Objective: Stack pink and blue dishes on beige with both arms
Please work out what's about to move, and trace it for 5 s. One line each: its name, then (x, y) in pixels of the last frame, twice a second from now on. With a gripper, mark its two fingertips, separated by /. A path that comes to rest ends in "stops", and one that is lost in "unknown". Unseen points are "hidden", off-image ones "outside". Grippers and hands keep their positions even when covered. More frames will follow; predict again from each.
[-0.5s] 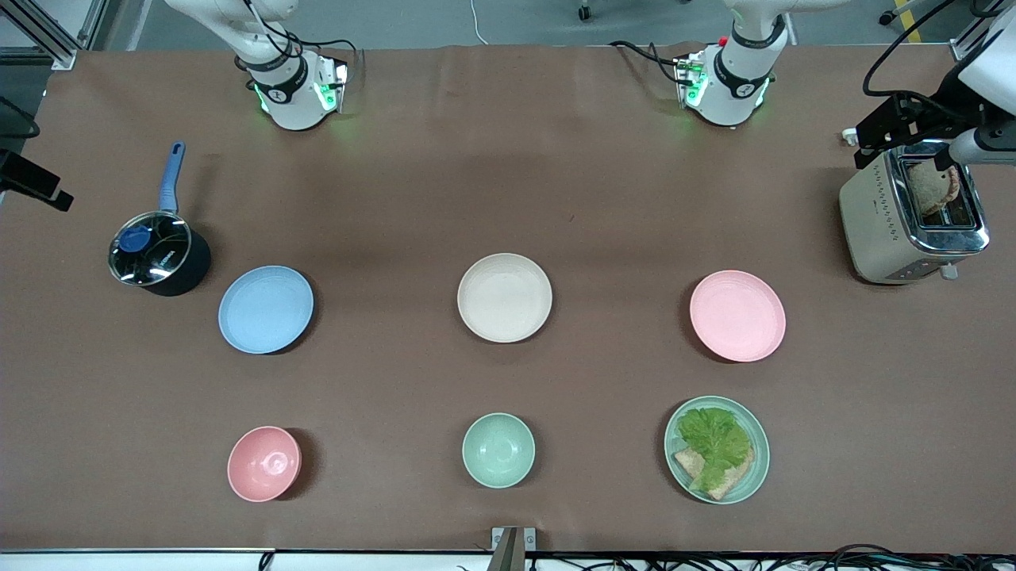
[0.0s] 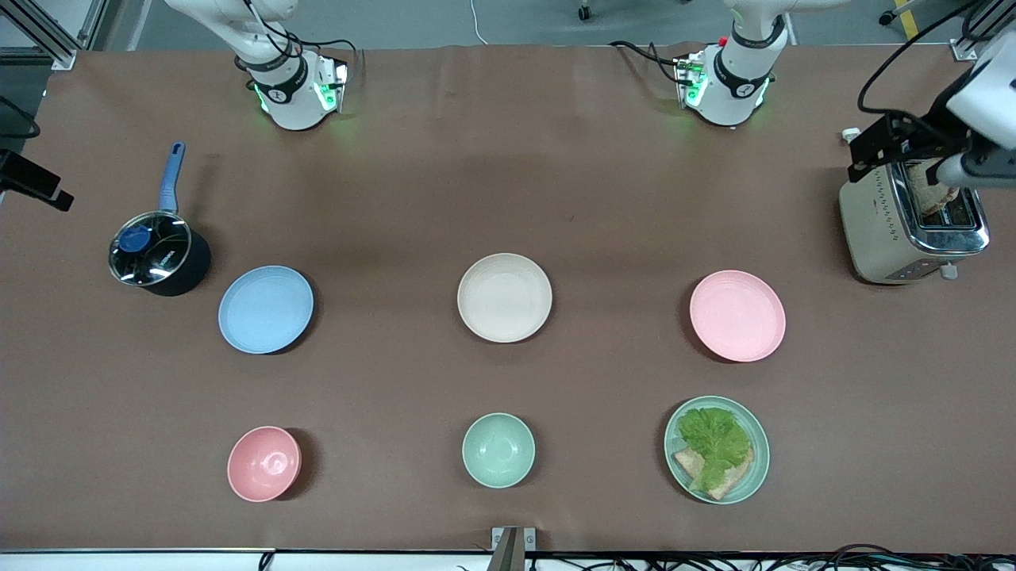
pink plate: (737, 316) (737, 316) (737, 316) (737, 316) (737, 316) (733, 318) (694, 309) (606, 289) (531, 286) (508, 295) (506, 297)
blue plate: (265, 309) (265, 309) (265, 309) (265, 309) (265, 309) (269, 309) (260, 306) (233, 305) (254, 315) (334, 318) (425, 302)
robot's left gripper: (854, 176)/(925, 178) (849, 265)/(907, 278) (803, 304)/(848, 321) (782, 325)/(817, 342) (772, 330)/(793, 341) (778, 335)/(780, 336) (750, 330)/(752, 331) (654, 295)/(656, 295) (565, 279)/(567, 279) (550, 293)/(556, 293) (605, 323)/(643, 319)
robot's right gripper: (4, 194)/(69, 205) (9, 196)/(73, 206) (105, 286)/(156, 287) (167, 322)/(205, 317) (205, 313)/(237, 306) (225, 307)/(242, 304) (228, 304)/(230, 304) (176, 300)/(178, 300) (210, 305)/(211, 305) (278, 311)/(280, 312) (378, 284)/(380, 284)

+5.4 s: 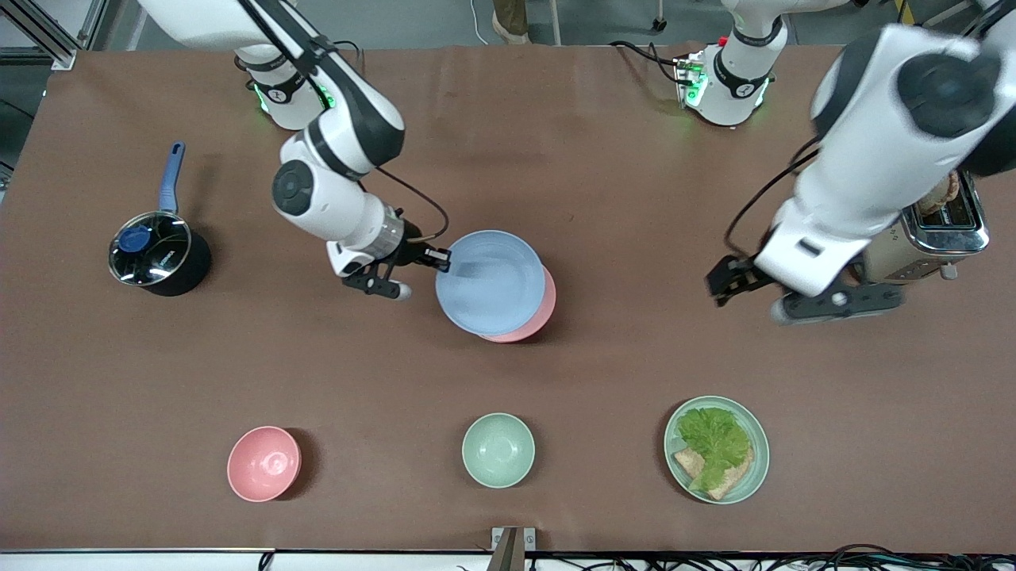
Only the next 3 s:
robot's left gripper: (720, 301)/(781, 294) (837, 238)/(913, 243) (860, 181)/(932, 184) (865, 171)/(938, 175) (866, 185)/(939, 189) stops
robot's right gripper: (443, 267)/(445, 268) (465, 271)/(467, 271) (468, 272)/(470, 272) (457, 274)/(474, 278) (334, 281)/(375, 293) (127, 255)/(180, 270) outside/(63, 206)

